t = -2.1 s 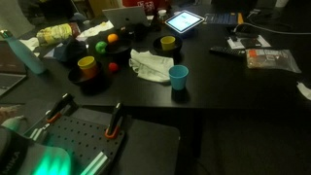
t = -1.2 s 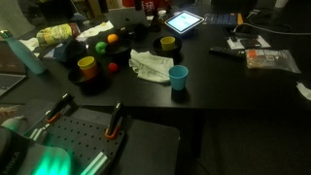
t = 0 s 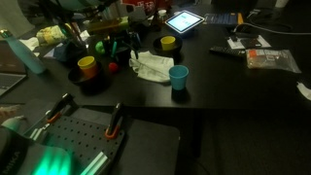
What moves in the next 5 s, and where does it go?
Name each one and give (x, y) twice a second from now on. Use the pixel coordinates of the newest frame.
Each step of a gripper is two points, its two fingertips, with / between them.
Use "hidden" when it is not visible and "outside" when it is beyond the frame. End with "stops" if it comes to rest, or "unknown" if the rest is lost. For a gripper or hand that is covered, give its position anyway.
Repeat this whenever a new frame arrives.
white cloth: (151, 66) (151, 66) (151, 66) (152, 67) (149, 63) (146, 60) (144, 67) (142, 82) (144, 85) stops
gripper: (137, 58)/(119, 61) (143, 57)/(126, 63) (152, 64)/(137, 69) (157, 69)/(147, 72) (153, 72)/(151, 72) (144, 62)/(141, 62) (145, 49)/(142, 50) (141, 62)/(134, 63) (137, 67)/(119, 65) (133, 77)/(114, 75) (138, 79)/(121, 80)

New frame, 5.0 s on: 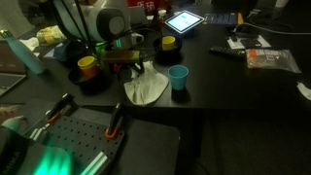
white cloth: (145, 85) (147, 82) (148, 81) (148, 81) (148, 81) (150, 80) (156, 75) (160, 74) (162, 72) stops
gripper: (138, 79)/(121, 80) (145, 66)/(128, 69) (154, 63)/(137, 68) (156, 63)/(140, 68) (155, 63)/(149, 66) (160, 62)/(158, 63) (171, 57)/(169, 59) (177, 52)/(175, 54) (181, 54)/(176, 60) (172, 52)/(158, 63) (159, 64)/(143, 68)

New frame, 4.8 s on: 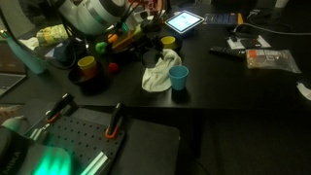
white cloth: (162, 71) (162, 71) (162, 71) (160, 72) (158, 72) (154, 74) (146, 76) (136, 78) (132, 79) stops
gripper: (163, 59)/(147, 66) (157, 67)/(142, 69) (156, 72)/(142, 70) (151, 75)/(139, 72) (145, 74)/(141, 73) (135, 75)/(134, 75) (115, 70)/(114, 70) (106, 68)/(105, 68) (104, 74)/(93, 70) (108, 67)/(88, 62) (109, 52)/(89, 52)

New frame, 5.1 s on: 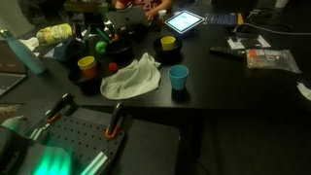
red toy strawberry: (113, 67) (113, 67) (113, 67) (113, 67) (113, 67) (113, 67) (113, 67) (117, 63) (122, 59) (126, 60) (128, 71)
gripper: (109, 49)/(89, 49) (114, 37)/(95, 38) (113, 43)/(95, 44) (116, 56)/(100, 57) (122, 59)/(107, 59) (120, 68)/(107, 67) (122, 70)/(110, 69) (117, 70)/(110, 69) (120, 63)/(114, 62) (133, 64)/(127, 63) (136, 74)/(130, 74)

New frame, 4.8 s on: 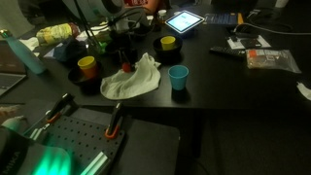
white cloth: (132, 79) (133, 79) (133, 79) (133, 79) (133, 79) (132, 79) (131, 77) (131, 75) (132, 72) stops
red toy strawberry: (126, 67) (131, 78) (129, 78) (128, 78) (128, 78) (128, 78) (127, 76) (125, 75) (124, 73) stops
gripper: (134, 72)/(128, 71) (139, 74)/(131, 74) (140, 70)/(128, 69) (133, 65)/(122, 63) (134, 69)/(122, 66) (132, 70)/(126, 69) (122, 68)/(121, 68) (124, 56)/(122, 56) (133, 47)/(131, 48) (131, 60)/(129, 61) (132, 57)/(124, 57)

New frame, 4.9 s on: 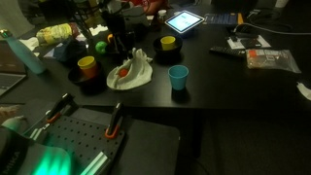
white cloth: (132, 71) (132, 71) (132, 71) (131, 72) (130, 71) (127, 71) (121, 85) (120, 92) (121, 88) (120, 84) (123, 82)
red toy strawberry: (123, 72) (123, 72) (123, 72) (123, 72) (122, 75) (119, 79) (104, 91) stops
gripper: (132, 58)/(124, 59) (136, 54)/(124, 54) (138, 57)/(129, 57) (135, 57)/(134, 57) (133, 57)/(132, 57) (125, 54)/(124, 54) (119, 75)/(118, 75) (118, 92)/(117, 92) (119, 82)/(119, 82) (118, 73)/(117, 73) (127, 72)/(126, 72)

